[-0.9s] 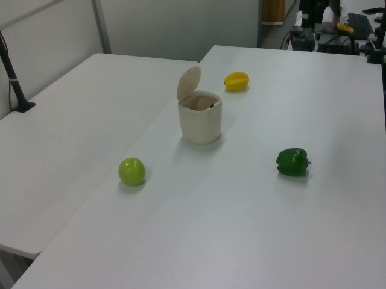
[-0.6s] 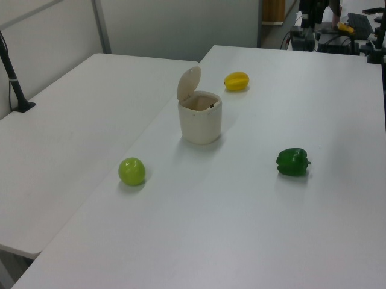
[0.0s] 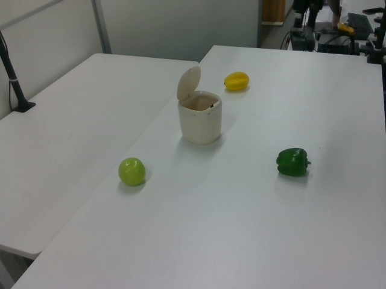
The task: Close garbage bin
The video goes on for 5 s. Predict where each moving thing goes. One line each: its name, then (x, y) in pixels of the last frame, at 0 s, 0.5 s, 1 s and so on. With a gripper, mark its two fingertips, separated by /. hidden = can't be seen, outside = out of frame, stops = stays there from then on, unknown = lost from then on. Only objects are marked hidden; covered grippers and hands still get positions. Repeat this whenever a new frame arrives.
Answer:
gripper: (310, 26)/(297, 28) (293, 30)/(283, 30) (271, 39)/(271, 39) (227, 39)/(227, 39) (198, 41)/(198, 41) (188, 50)/(188, 50) (185, 67)/(185, 67) (194, 86)/(194, 86) (203, 96)/(203, 96) (207, 93)/(207, 93) (209, 94)/(208, 94)

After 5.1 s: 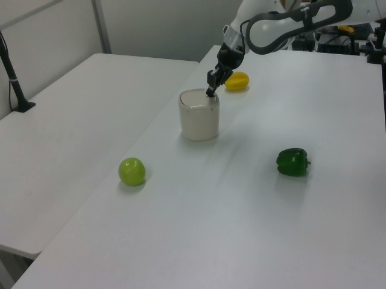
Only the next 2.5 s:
gripper: (209, 95)/(209, 95) (209, 95)/(209, 95) (221, 76)/(220, 76) (274, 62)/(270, 64) (306, 37)/(296, 43) (318, 37)/(308, 44)

